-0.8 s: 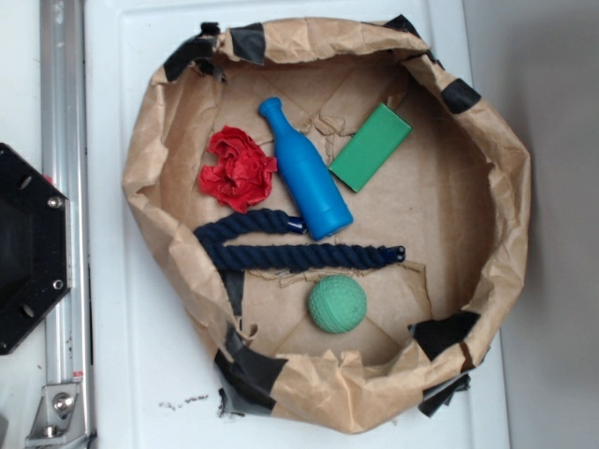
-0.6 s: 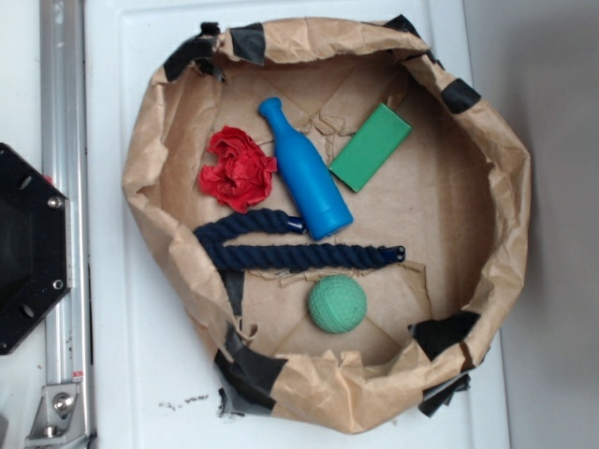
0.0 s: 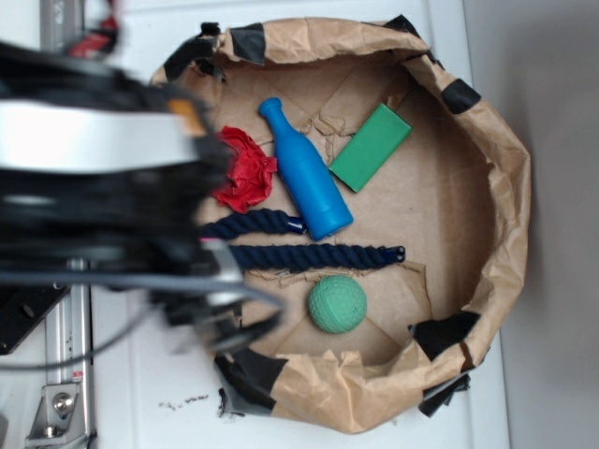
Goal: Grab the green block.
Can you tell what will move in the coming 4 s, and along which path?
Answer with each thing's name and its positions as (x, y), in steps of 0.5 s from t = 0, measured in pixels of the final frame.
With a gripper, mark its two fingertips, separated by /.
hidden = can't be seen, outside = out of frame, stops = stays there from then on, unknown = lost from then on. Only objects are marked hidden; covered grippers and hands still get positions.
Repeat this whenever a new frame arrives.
green block: (371, 148) (371, 148) (371, 148) (371, 148) (367, 148) (360, 145) (357, 161) (322, 187) (300, 191)
red crumpled paper: (237, 170) (237, 170) (237, 170) (237, 170) (231, 171) (226, 174) stops
black robot gripper: (145, 173)/(204, 276) (275, 150)/(335, 233) (320, 123)/(369, 196) (340, 109)/(375, 177) (352, 119)/(369, 172) (357, 122)/(356, 168) (360, 135)/(345, 186) (322, 157)/(301, 214) (298, 160)/(275, 219)

